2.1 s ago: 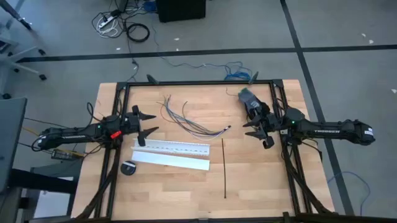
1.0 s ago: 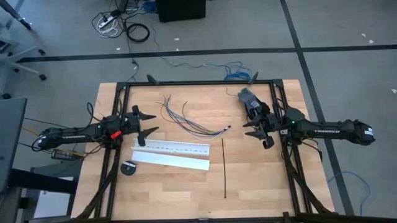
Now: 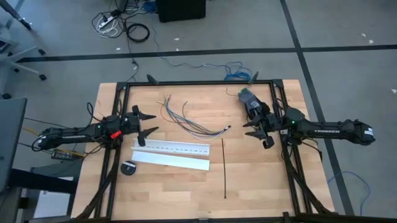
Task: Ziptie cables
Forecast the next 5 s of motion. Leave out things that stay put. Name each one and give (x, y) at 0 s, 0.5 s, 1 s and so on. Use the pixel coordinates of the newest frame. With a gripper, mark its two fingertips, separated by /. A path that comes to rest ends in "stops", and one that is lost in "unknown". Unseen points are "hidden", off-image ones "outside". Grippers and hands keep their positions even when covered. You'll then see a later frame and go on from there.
robot's left gripper: (157, 118)/(159, 128) (155, 113)/(158, 124) (155, 112)/(158, 123) (151, 108)/(155, 118) (139, 94)/(144, 102) (134, 87)/(141, 94) (152, 94)/(158, 103) (166, 119)/(167, 128) (164, 130)/(164, 138) (185, 119)/(186, 127) (213, 120)/(214, 128)
robot's right gripper: (245, 133)/(243, 126) (245, 133)/(243, 126) (245, 130)/(243, 123) (247, 121)/(246, 114) (261, 115)/(260, 107) (249, 108)/(248, 101) (235, 101)/(235, 94) (223, 120)/(222, 115) (223, 125)/(222, 119) (223, 120)/(223, 115) (242, 97)/(244, 92)

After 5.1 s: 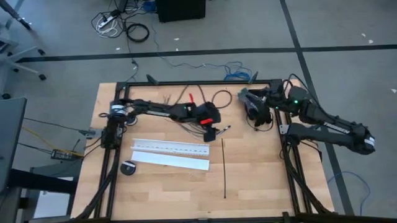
bundle of colored wires: (190, 123) (190, 123) (190, 123) (190, 123) (190, 123) (200, 126) (210, 129) (218, 138) (222, 158) (218, 168) (215, 169)
robot's left gripper: (219, 122)/(220, 130) (226, 121)/(228, 129) (225, 122)/(227, 130) (224, 126)/(226, 133) (226, 130)/(226, 131) (230, 127)/(230, 127) (240, 129)/(240, 130) (260, 150)/(260, 150) (240, 180)/(240, 180) (203, 168)/(203, 168) (194, 167)/(195, 170)
robot's right gripper: (246, 95)/(248, 91) (249, 94)/(251, 89) (254, 90)/(257, 85) (255, 90)/(258, 85) (256, 90)/(258, 85) (265, 85)/(268, 81) (272, 89)/(275, 84) (277, 86)/(280, 82) (275, 89)/(277, 85) (274, 91)/(276, 87) (273, 92)/(275, 88)

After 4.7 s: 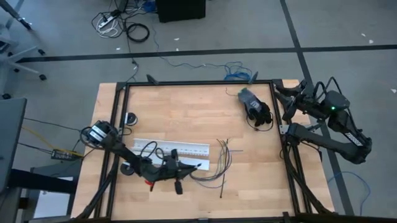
robot's left gripper: (197, 167)/(197, 167) (194, 166)/(195, 172) (186, 151)/(189, 158) (188, 157)/(189, 164) (184, 158)/(184, 164) (182, 159)/(182, 159) (178, 160)/(178, 160) (174, 172)/(174, 172) (181, 165)/(181, 165) (179, 148)/(180, 151) (179, 148)/(180, 153)
robot's right gripper: (273, 92)/(275, 88) (273, 92)/(275, 88) (272, 93)/(274, 89) (257, 116)/(256, 112) (243, 116)/(242, 111) (241, 113)/(240, 110) (241, 113)/(240, 110) (241, 113)/(241, 110) (241, 113)/(241, 110) (242, 118)/(241, 114) (246, 116)/(245, 109)

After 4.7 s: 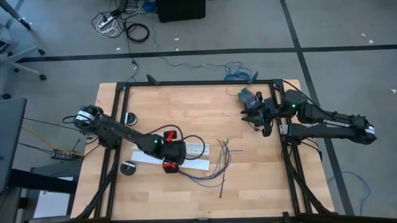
white slotted cable duct: (171, 147) (175, 142) (179, 137) (187, 125) (191, 125) stops
robot's left gripper: (179, 149)/(179, 154) (181, 148)/(181, 153) (192, 141)/(192, 142) (200, 128)/(200, 128) (202, 123)/(203, 127) (204, 127)/(203, 133) (186, 141)/(187, 147) (183, 160)/(183, 167) (184, 158)/(185, 165) stops
robot's right gripper: (242, 118)/(241, 112) (248, 115)/(247, 109) (252, 112)/(252, 106) (253, 112)/(253, 107) (253, 112)/(253, 105) (252, 121)/(251, 115) (247, 129)/(246, 123) (237, 151)/(236, 145) (216, 177)/(216, 171) (215, 186)/(217, 183) (217, 193)/(220, 190)

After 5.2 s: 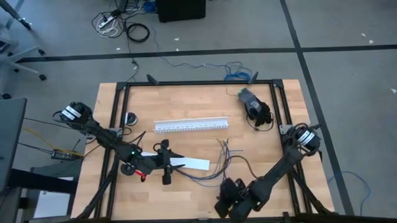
robot's right gripper: (217, 199)/(220, 195) (218, 204)/(219, 200) (218, 202)/(219, 197) (219, 199)/(221, 194) (219, 200)/(220, 195) (219, 199)/(219, 198) (218, 195)/(218, 195) (217, 189)/(217, 189) (220, 195)/(220, 194) (218, 197)/(217, 196) (221, 201)/(214, 197)

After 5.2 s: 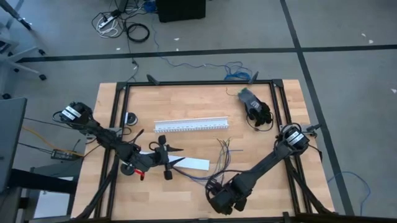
robot's right gripper: (222, 200)/(215, 195) (221, 200)/(216, 196) (219, 202)/(215, 199) (218, 200)/(216, 198) (213, 198)/(213, 198) (215, 194)/(215, 194) (217, 198)/(214, 193) (216, 199)/(212, 194) (217, 197)/(214, 194) (215, 195)/(215, 195) (211, 195)/(211, 195)

